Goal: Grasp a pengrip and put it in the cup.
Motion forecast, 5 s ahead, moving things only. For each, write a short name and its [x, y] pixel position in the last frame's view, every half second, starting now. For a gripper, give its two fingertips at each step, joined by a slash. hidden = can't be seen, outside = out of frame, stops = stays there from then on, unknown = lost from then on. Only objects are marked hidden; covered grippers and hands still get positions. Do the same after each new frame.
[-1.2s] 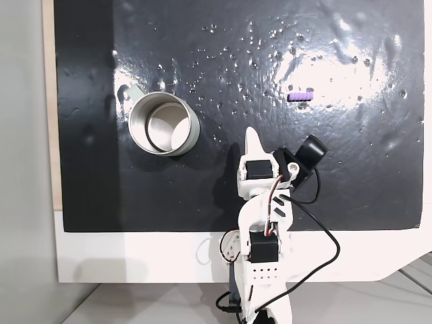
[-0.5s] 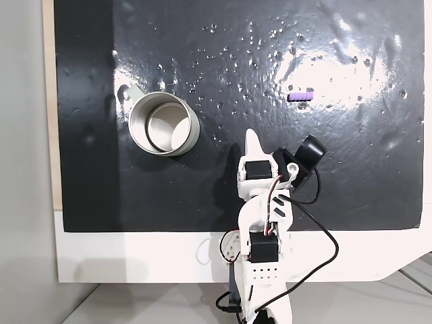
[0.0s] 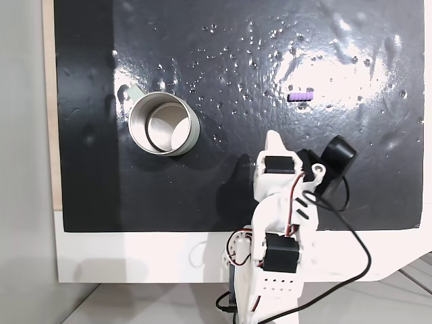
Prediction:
purple pen grip: [300, 97] hidden [300, 97] [301, 97] [301, 98] [302, 98] [309, 98] [307, 100] hidden hidden hidden
gripper: [276, 123]/[277, 123] [293, 105]/[317, 109] [301, 100]/[328, 102] [319, 104]/[344, 104] [312, 94]/[335, 92] [311, 91]/[315, 91] [318, 86]/[319, 86] [338, 90]/[339, 90] [232, 83]/[234, 83] [161, 106]/[161, 106] [155, 106]/[188, 85]

